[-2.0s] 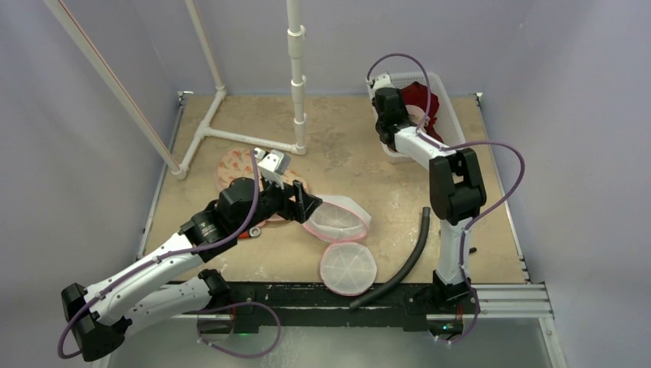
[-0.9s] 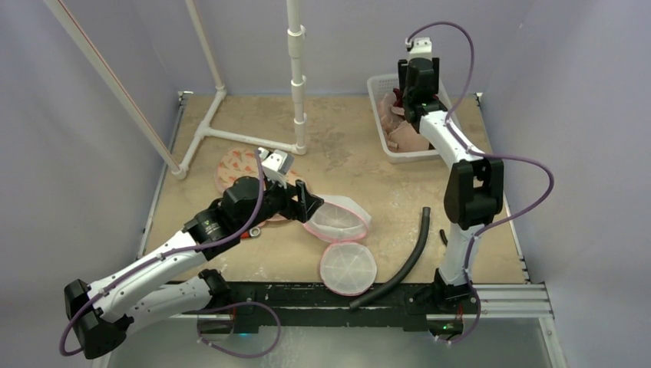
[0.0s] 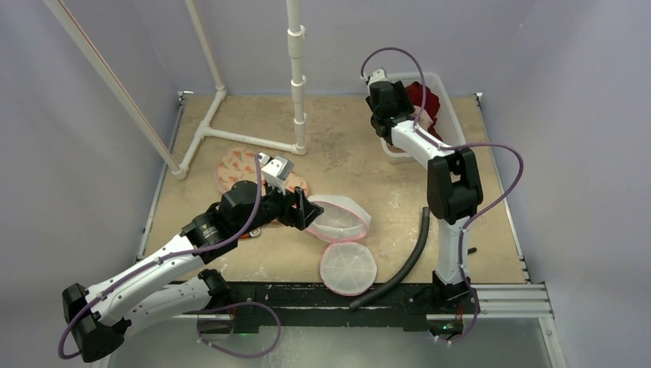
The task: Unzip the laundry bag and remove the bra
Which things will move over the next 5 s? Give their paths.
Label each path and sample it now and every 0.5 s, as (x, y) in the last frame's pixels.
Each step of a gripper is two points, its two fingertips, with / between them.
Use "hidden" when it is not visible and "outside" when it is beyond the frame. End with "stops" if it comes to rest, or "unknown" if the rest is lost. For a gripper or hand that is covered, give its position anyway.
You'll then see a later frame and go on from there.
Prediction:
beige bra: (408, 127) (409, 127) (409, 124) (408, 122) (408, 122) (407, 122) (407, 124) (407, 124) (407, 124) (408, 125) (413, 115)
robot's right gripper: (392, 111)/(410, 102) (398, 115)/(407, 110) (409, 107)/(409, 107) (438, 79)/(438, 79) (418, 94)/(418, 94) (398, 89)/(409, 88) (394, 79)/(416, 79) (417, 134)/(437, 141) (420, 128)/(439, 134) (418, 131)/(431, 133) (430, 119)/(430, 119)

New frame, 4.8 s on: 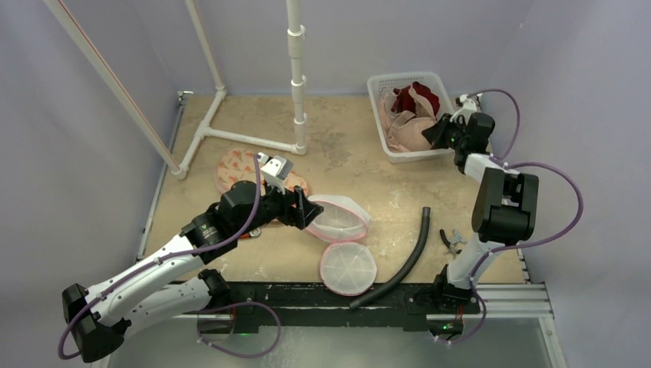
beige bra: (411, 126) (417, 93) (414, 89) (411, 96) (410, 107) (409, 118) (411, 125) (415, 128) (420, 131) (410, 131) (407, 131)
dark red garment: (420, 106) (422, 116) (422, 120) (422, 118) (421, 114) (420, 110) stops
robot's right gripper: (424, 131)/(426, 131) (428, 84)/(429, 84) (420, 72)/(420, 72) (420, 81)/(420, 81) (416, 103)/(416, 103) (420, 99)/(420, 99) (423, 113)/(423, 113) (429, 111)/(437, 119) (428, 92)/(444, 101) (421, 118)/(437, 128) (398, 106)/(407, 109)

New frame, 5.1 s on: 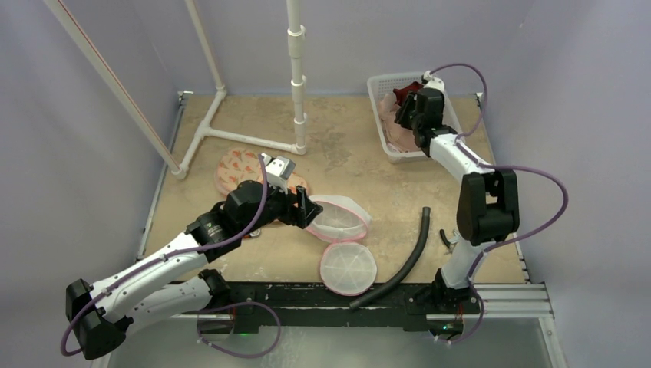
white mesh laundry bag with pink trim: (343, 243) (343, 243) (343, 243) (343, 243) (343, 243) (343, 243) (342, 242) (342, 238) (343, 228) (338, 215) (327, 200)
robot's left gripper: (302, 198)/(321, 207) (293, 195)/(314, 203) (281, 198)/(307, 201) (291, 228)/(312, 233) (317, 270)/(335, 291) (327, 267)/(335, 294) (335, 275)/(335, 301) (341, 274)/(341, 282) (352, 262)/(352, 263) (337, 221)/(337, 222) (310, 189)/(311, 189)
robot's right gripper: (398, 113)/(406, 115) (399, 104)/(417, 110) (370, 162)/(385, 162) (368, 211)/(379, 210) (373, 209)/(385, 208) (377, 207)/(390, 205) (377, 208)/(390, 206) (378, 207)/(391, 205) (382, 198)/(396, 194) (378, 200)/(391, 198) (370, 198)/(381, 198)

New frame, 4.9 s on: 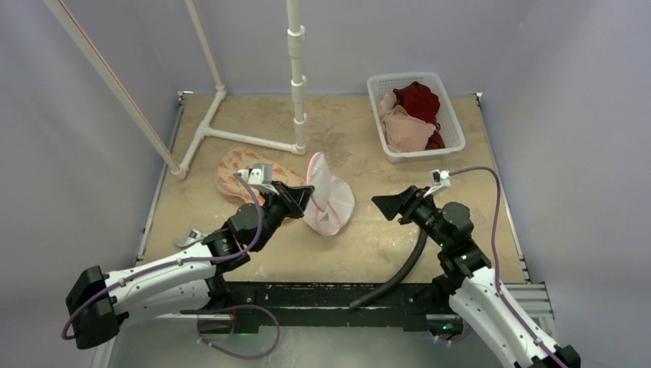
white mesh laundry bag with pink trim: (328, 199) (326, 205) (328, 207) (328, 209) (325, 207) (325, 206) (325, 206) (327, 205) (338, 207) (341, 214) (342, 214)
robot's left gripper: (312, 186)/(313, 186) (299, 196)/(300, 196) (333, 193)/(333, 193) (314, 199)/(314, 199) (311, 195)/(311, 195) (309, 191)/(310, 191) (310, 191)/(310, 191) (310, 193)/(311, 192) (312, 211)/(313, 211) stops
robot's right gripper: (373, 197)/(385, 197) (359, 202)/(369, 203) (367, 195)/(379, 194) (356, 208)/(366, 208) (335, 212)/(345, 209) (328, 221)/(336, 216) (322, 220)/(328, 217) (336, 210)/(336, 210) (356, 217)/(356, 217) (357, 214)/(371, 213) (357, 208)/(369, 209)

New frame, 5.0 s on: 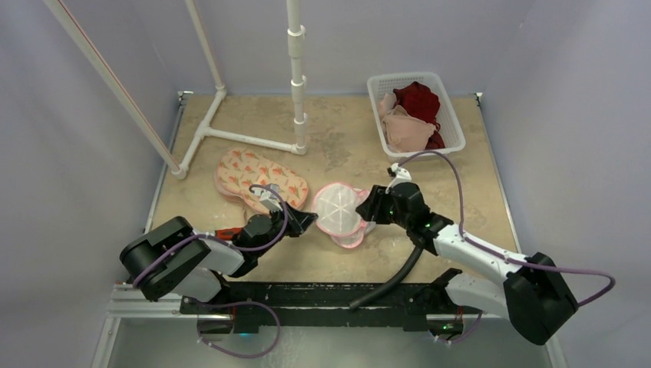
white mesh laundry bag with pink trim: (342, 215) (342, 215) (344, 215) (342, 214) (343, 215) (334, 200) (311, 167) (308, 180) (313, 199) (327, 219) (329, 220)
robot's left gripper: (316, 214)/(317, 214) (317, 213)/(318, 213) (317, 213)/(318, 213) (316, 211)/(317, 211) (318, 214)/(318, 214) (310, 210)/(319, 210) (253, 168)/(268, 165) (228, 171)/(248, 166) (252, 188)/(270, 185) (270, 195)/(287, 193) (288, 199)/(300, 199)
robot's right gripper: (357, 208)/(368, 209) (358, 212)/(371, 213) (361, 216)/(364, 216) (358, 212)/(366, 212) (357, 216)/(366, 216) (360, 202)/(360, 202) (335, 158)/(335, 158) (320, 166)/(320, 166) (346, 213)/(346, 213) (351, 217)/(356, 216) (353, 203)/(362, 201)

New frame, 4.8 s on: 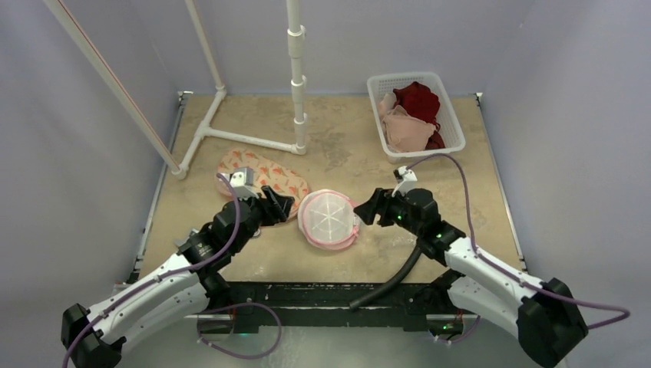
white mesh laundry bag with pink trim: (329, 220) (330, 220) (331, 220) (330, 220) (329, 221) (330, 221) (332, 218) (343, 204) (347, 198) stops
robot's left gripper: (276, 199)/(292, 197) (315, 212)/(318, 212) (322, 218)/(324, 218) (318, 221)/(320, 221) (300, 203)/(308, 203) (287, 214)/(296, 214) (288, 217)/(298, 217) (286, 216)/(296, 216) (283, 217)/(293, 217) (277, 210)/(288, 210) (264, 205)/(276, 204)
robot's right gripper: (355, 209)/(371, 207) (346, 208)/(352, 206) (345, 213)/(350, 212) (346, 218)/(351, 217) (350, 211)/(366, 209) (348, 220)/(358, 220) (355, 217)/(358, 217) (368, 205)/(370, 205) (367, 197)/(379, 200) (353, 179)/(357, 179) (340, 183)/(343, 183)

